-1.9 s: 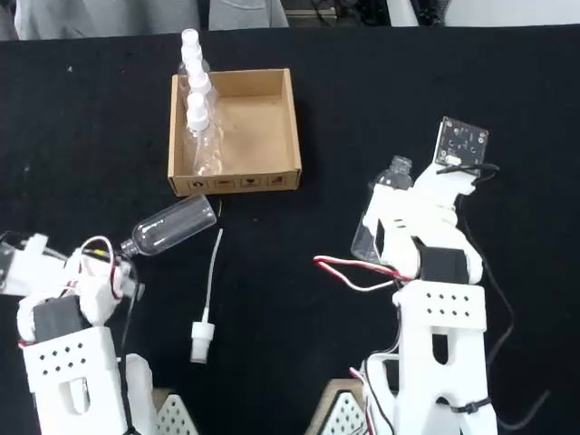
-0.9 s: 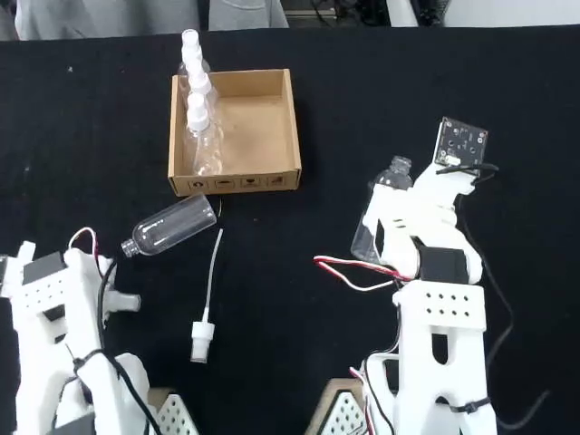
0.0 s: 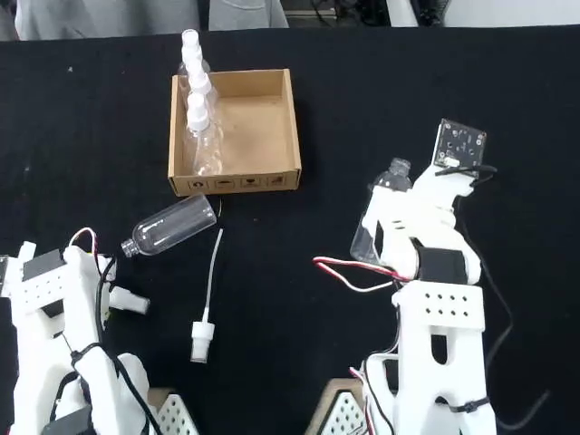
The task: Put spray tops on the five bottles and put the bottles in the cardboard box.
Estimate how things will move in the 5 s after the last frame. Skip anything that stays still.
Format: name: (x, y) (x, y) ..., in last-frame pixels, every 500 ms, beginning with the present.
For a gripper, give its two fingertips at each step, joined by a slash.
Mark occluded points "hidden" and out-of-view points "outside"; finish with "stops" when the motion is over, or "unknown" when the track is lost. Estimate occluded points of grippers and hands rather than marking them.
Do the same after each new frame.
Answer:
left gripper: (98, 283)/(101, 315) (77, 283)/(88, 311) (58, 287)/(77, 298) (53, 291)/(82, 290) (63, 300)/(108, 287) (73, 307)/(125, 290) (84, 310)/(137, 299) (96, 301)/(141, 320) (101, 292)/(132, 319) (118, 281)/(140, 317) (124, 281)/(140, 310)

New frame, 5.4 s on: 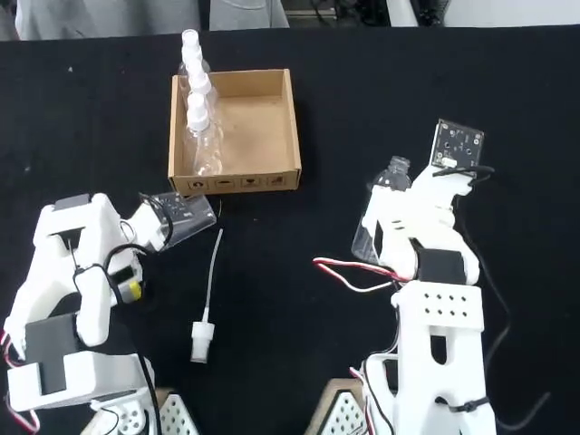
clear plastic bottle: (381, 214) (381, 214) (379, 214) (374, 213) (369, 212) (366, 212) (363, 212) (359, 212) (359, 212) (356, 214) (346, 218)
white spray top with tube: hidden hidden hidden hidden hidden hidden hidden (150, 237) (163, 193) (169, 177) (169, 179)
left gripper: (127, 283)/(139, 304) (128, 291)/(139, 310) (127, 289)/(138, 305) (122, 273)/(136, 285) (117, 257)/(133, 265) (127, 240)/(145, 246) (142, 220)/(162, 225) (161, 188)/(181, 192) (157, 141)/(181, 145) (153, 125)/(177, 128) (146, 127)/(168, 128)
right gripper: (369, 185)/(411, 195) (369, 185)/(411, 195) (367, 185)/(408, 194) (361, 185)/(403, 193) (355, 185)/(397, 192) (352, 185)/(394, 192) (349, 186)/(391, 192) (344, 187)/(386, 191) (344, 187)/(386, 191) (339, 192)/(381, 194) (327, 202)/(368, 198)

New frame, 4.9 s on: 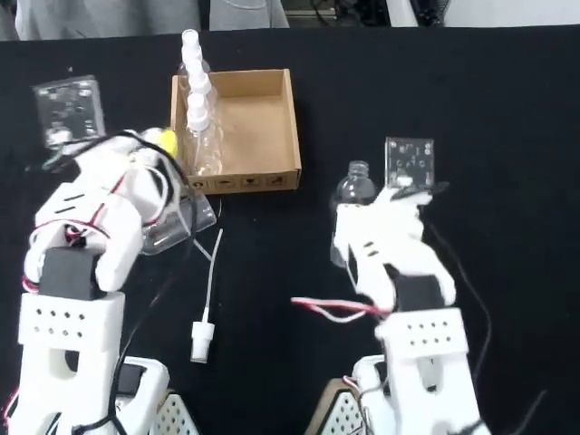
clear plastic bottle: (352, 217) (325, 225) (307, 231) (302, 232) (299, 234) (292, 239) (286, 242) (283, 245) (280, 247) stops
white spray top with tube: (170, 179) (165, 175) (164, 166) (169, 151) (181, 142) (190, 144) (195, 148) (200, 153) (206, 157) (204, 154) (201, 150)
left gripper: (149, 128)/(171, 130) (136, 126)/(157, 122) (129, 118)/(151, 110) (132, 100)/(156, 92) (143, 89)/(168, 82) (153, 90)/(179, 84) (160, 95)/(185, 89) (167, 99)/(192, 93) (174, 103)/(199, 98) (172, 101)/(196, 96) (168, 98)/(191, 93)
right gripper: (333, 198)/(374, 197) (304, 214)/(343, 203) (284, 225)/(322, 206) (279, 229)/(317, 205) (276, 234)/(314, 206) (270, 241)/(306, 211) (264, 246)/(300, 215) (261, 249)/(296, 216) (259, 251)/(293, 217) stops

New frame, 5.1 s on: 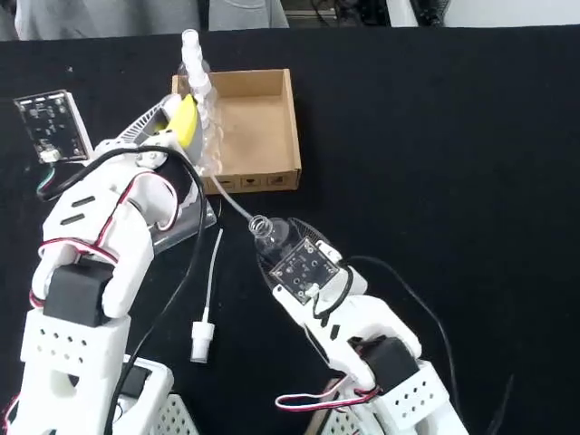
white spray top with tube: (200, 150) (202, 154) (198, 155) (212, 162) (221, 170) (229, 177) (236, 183) (245, 188) (259, 199) (262, 209) (264, 214)
left gripper: (167, 98)/(190, 92) (171, 103)/(195, 97) (162, 103)/(187, 99) (180, 111)/(205, 107) (191, 118)/(216, 115) (202, 129)/(229, 125) (210, 136)/(236, 134) (221, 141)/(248, 140) (241, 156)/(267, 157) (248, 169)/(272, 172) (251, 176)/(275, 180)

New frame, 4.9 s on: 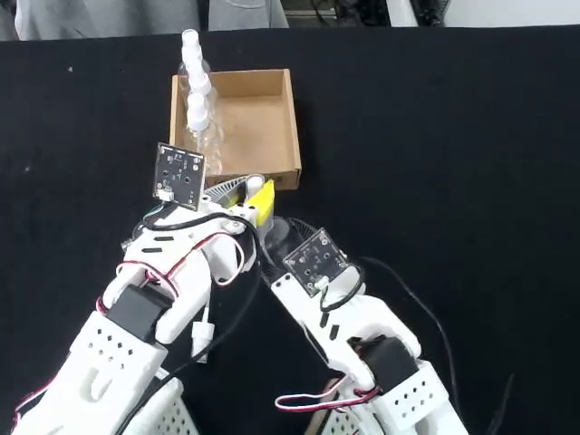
clear plastic bottle: (277, 245) (284, 238) (284, 236) (284, 233) (283, 230) (282, 227) (280, 221) stops
white spray top with tube: (263, 214) (270, 217) (267, 212) (264, 208) (264, 205) (263, 202) (263, 197) (265, 195) (271, 199) stops
left gripper: (249, 175)/(274, 179) (257, 181)/(282, 187) (247, 184)/(284, 189) (234, 183)/(280, 186) (205, 167)/(255, 166) (176, 152)/(230, 147) (162, 143)/(217, 136) (170, 146)/(224, 140) (194, 153)/(246, 154) (206, 157)/(258, 160) (197, 154)/(250, 156)
right gripper: (256, 249)/(290, 217) (261, 244)/(295, 213) (260, 243)/(295, 211) (259, 242)/(294, 208) (256, 236)/(293, 204) (254, 230)/(291, 199) (252, 222)/(291, 192) stops

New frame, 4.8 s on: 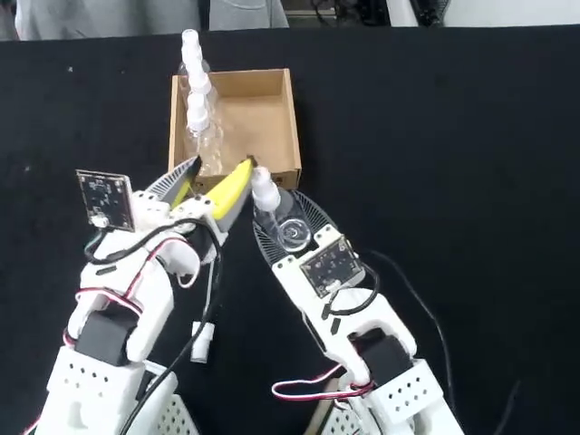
clear plastic bottle: (281, 218) (282, 218) (283, 218) (295, 215) (293, 210) (289, 203) (292, 200) (298, 200) stops
white spray top with tube: (270, 200) (271, 199) (272, 198) (290, 203) (298, 212) (300, 215) (304, 216) (308, 215) stops
left gripper: (199, 155)/(252, 158) (194, 151)/(246, 153) (188, 148)/(241, 148) (222, 162)/(271, 171) (247, 179)/(290, 190) (252, 184)/(294, 197) (232, 178)/(274, 186) (187, 168)/(230, 172) (148, 183)/(191, 181) (126, 215)/(167, 210) (148, 243)/(190, 247)
right gripper: (253, 219)/(293, 189) (254, 219)/(294, 189) (255, 218)/(295, 188) (267, 217)/(307, 189) (268, 219)/(308, 189) (271, 221)/(309, 188) (274, 217)/(314, 187) (278, 212)/(320, 186) stops

